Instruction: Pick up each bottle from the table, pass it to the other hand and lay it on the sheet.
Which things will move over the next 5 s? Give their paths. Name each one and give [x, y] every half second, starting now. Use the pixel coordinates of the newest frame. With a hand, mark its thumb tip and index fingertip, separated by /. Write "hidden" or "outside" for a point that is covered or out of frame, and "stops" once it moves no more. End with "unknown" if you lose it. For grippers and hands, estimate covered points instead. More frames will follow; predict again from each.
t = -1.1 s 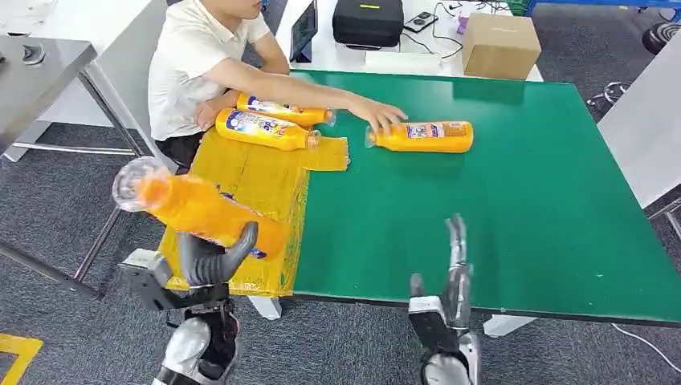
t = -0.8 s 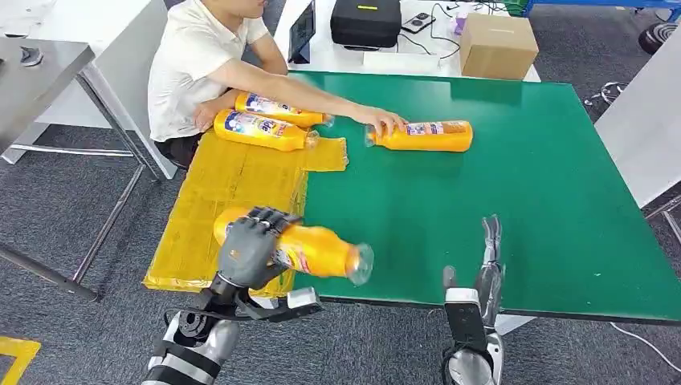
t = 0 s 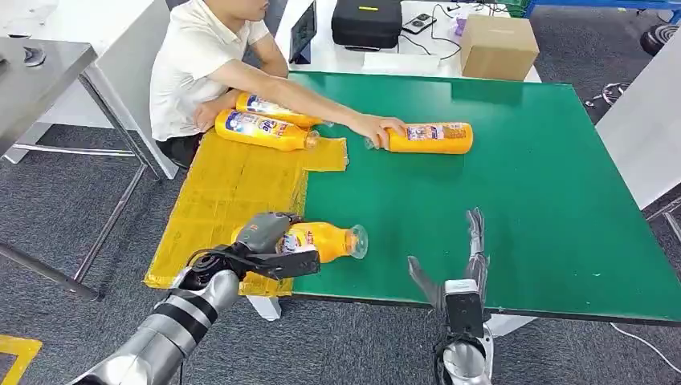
orange juice bottle: [298, 241] [297, 241] [297, 241] [298, 244] [298, 246] [298, 246] [298, 246] [293, 242] [270, 214] [256, 153] [256, 152]
orange juice bottle: [421, 137] [421, 137] [421, 137] [421, 137] [422, 139] [427, 174] [436, 225] [434, 245] [432, 240] [432, 236] [433, 228]
left robot hand: [297, 261]/[301, 217] [294, 253]/[299, 208] [295, 252]/[299, 208] [302, 272]/[317, 217] [308, 274]/[327, 213] [331, 256]/[333, 187] [349, 239]/[318, 159] [366, 248]/[312, 157] [382, 261]/[333, 164] [388, 261]/[340, 161] [395, 262]/[350, 160]
right robot hand: [411, 257]/[470, 212] [408, 254]/[466, 208] [405, 252]/[463, 206] [405, 253]/[462, 207] [406, 253]/[463, 207] [408, 255]/[465, 209] [414, 263]/[451, 211] [439, 269]/[464, 211] [440, 266]/[472, 213] [439, 260]/[470, 210] [443, 253]/[468, 211]
person's right hand: [385, 138]/[408, 134] [383, 139]/[406, 135] [383, 139]/[405, 137] [378, 137]/[392, 135] [377, 141]/[387, 142] [380, 171]/[386, 180] [385, 208]/[388, 222] [374, 210]/[371, 235] [296, 199]/[292, 226] [282, 127]/[287, 149] [262, 66]/[267, 83]

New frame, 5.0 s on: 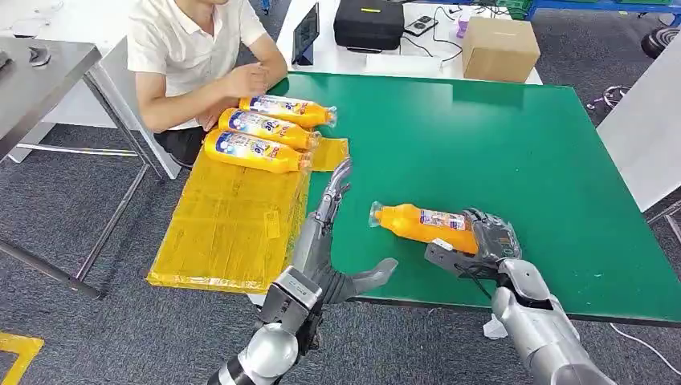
orange juice bottle: [433, 228] [436, 227] [412, 220] [412, 196] [318, 230] [292, 240] [283, 230] [275, 220] [266, 210] [263, 217] [263, 227]
left robot hand: [395, 262]/[350, 160] [399, 263]/[354, 160] [379, 261]/[337, 184] [339, 278]/[298, 212] [325, 262]/[279, 210] [320, 254]/[283, 194] [308, 249]/[279, 190] [295, 243]/[276, 187] [283, 237]/[272, 184] [283, 235]/[274, 192] [282, 240]/[284, 204]
right robot hand: [443, 253]/[468, 211] [446, 252]/[470, 213] [432, 252]/[444, 216] [418, 240]/[443, 198] [336, 271]/[351, 219] [320, 283]/[333, 229] [334, 279]/[367, 216] [347, 274]/[400, 204] [361, 270]/[434, 191] [393, 274]/[446, 192] [367, 262]/[425, 192]
person's right hand: [262, 66]/[267, 83] [233, 36]/[240, 45] outside outside outside outside outside outside outside outside outside

